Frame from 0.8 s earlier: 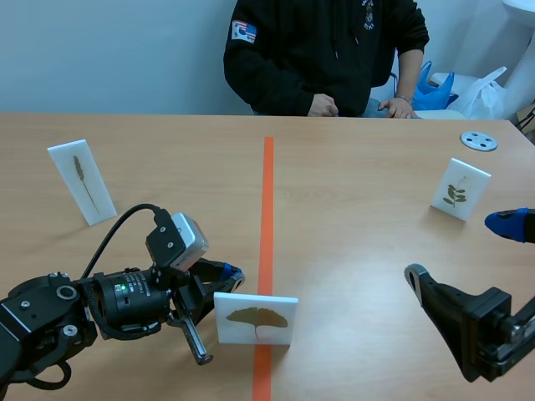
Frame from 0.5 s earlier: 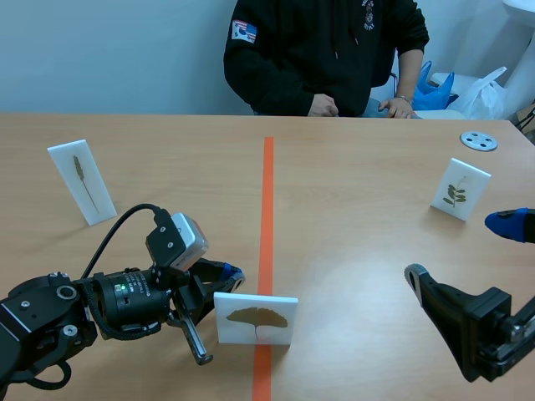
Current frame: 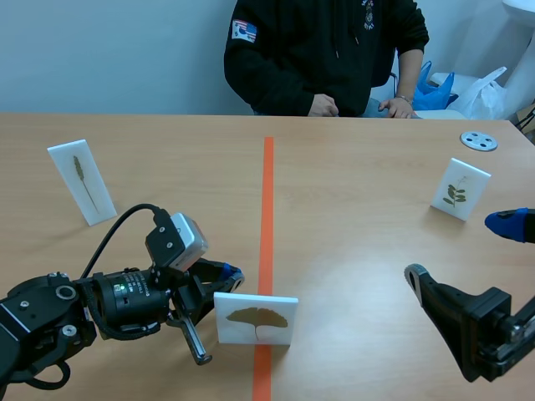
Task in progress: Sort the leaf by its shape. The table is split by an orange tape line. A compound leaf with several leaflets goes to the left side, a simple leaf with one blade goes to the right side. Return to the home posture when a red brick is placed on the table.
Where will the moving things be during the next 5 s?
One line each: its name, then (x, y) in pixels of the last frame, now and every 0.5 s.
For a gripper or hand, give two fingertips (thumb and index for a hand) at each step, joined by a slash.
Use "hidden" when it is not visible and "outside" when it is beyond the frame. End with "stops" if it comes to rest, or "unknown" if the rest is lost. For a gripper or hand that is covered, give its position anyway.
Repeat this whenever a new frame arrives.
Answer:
white card with ginkgo leaf: (255, 319) (255, 319) (255, 319) (255, 319) (255, 319) (255, 319) (255, 319) (255, 319) (255, 319) (251, 304) (176, 253)
robot's left gripper: (236, 273)/(236, 273) (189, 262)/(189, 262) (84, 233)/(84, 233) outside outside/(12, 298) (92, 270)/(125, 343) (166, 293)/(193, 359) (238, 292)/(270, 356) (251, 299)/(267, 329) (260, 316)/(260, 316) (180, 233)/(180, 233)

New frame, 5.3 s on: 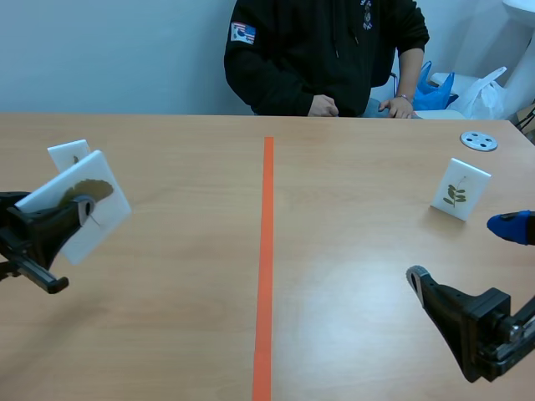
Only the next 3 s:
white card with ginkgo leaf: (74, 207) (44, 231) (36, 243) (41, 246) stops
hand on the left: (337, 112)/(334, 116) (340, 113)/(337, 117) (341, 113)/(338, 117) (343, 113)/(340, 117) (345, 113)/(342, 117) (347, 113)/(344, 117) (349, 114)/(346, 118)
hand on the right: (380, 109)/(389, 117) (389, 113)/(398, 119) (390, 114)/(403, 119) (395, 116)/(408, 120) (408, 118)/(421, 120) (412, 111)/(426, 111) (398, 94)/(408, 92)
robot's left gripper: (81, 199)/(81, 199) (46, 222)/(46, 222) (34, 234)/(36, 234) outside/(64, 217) (10, 135)/(89, 156) (80, 258)/(137, 304) (66, 246)/(129, 277)

